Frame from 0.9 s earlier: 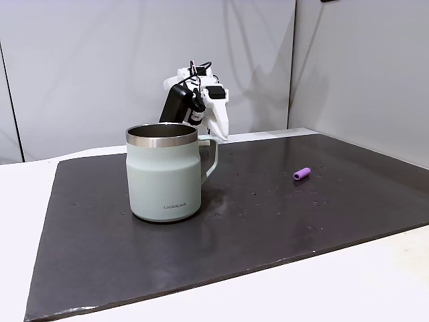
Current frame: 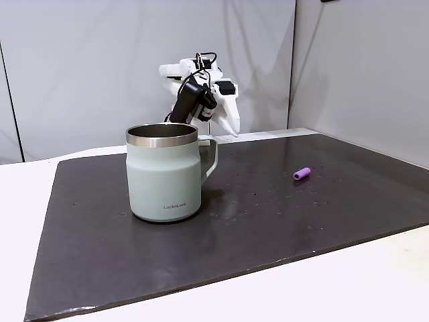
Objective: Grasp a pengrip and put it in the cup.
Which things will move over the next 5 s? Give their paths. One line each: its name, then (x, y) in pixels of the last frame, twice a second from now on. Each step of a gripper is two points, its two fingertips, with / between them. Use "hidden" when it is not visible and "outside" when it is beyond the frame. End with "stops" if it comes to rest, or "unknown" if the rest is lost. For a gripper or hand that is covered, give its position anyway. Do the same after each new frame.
purple pen grip: (302, 174) (302, 174) (302, 174) (302, 174) (302, 174) (302, 174) (298, 172) (289, 157) (246, 114) (162, 78) (151, 64)
white robot gripper: (235, 137)/(238, 134) (240, 158)/(242, 156) (264, 159)/(267, 156) (278, 159)/(287, 157) (286, 163)/(300, 164) (292, 174)/(307, 179) (295, 171)/(303, 175) (289, 157)/(295, 160) (250, 114)/(252, 116) (168, 79)/(167, 80) (158, 68)/(157, 66)

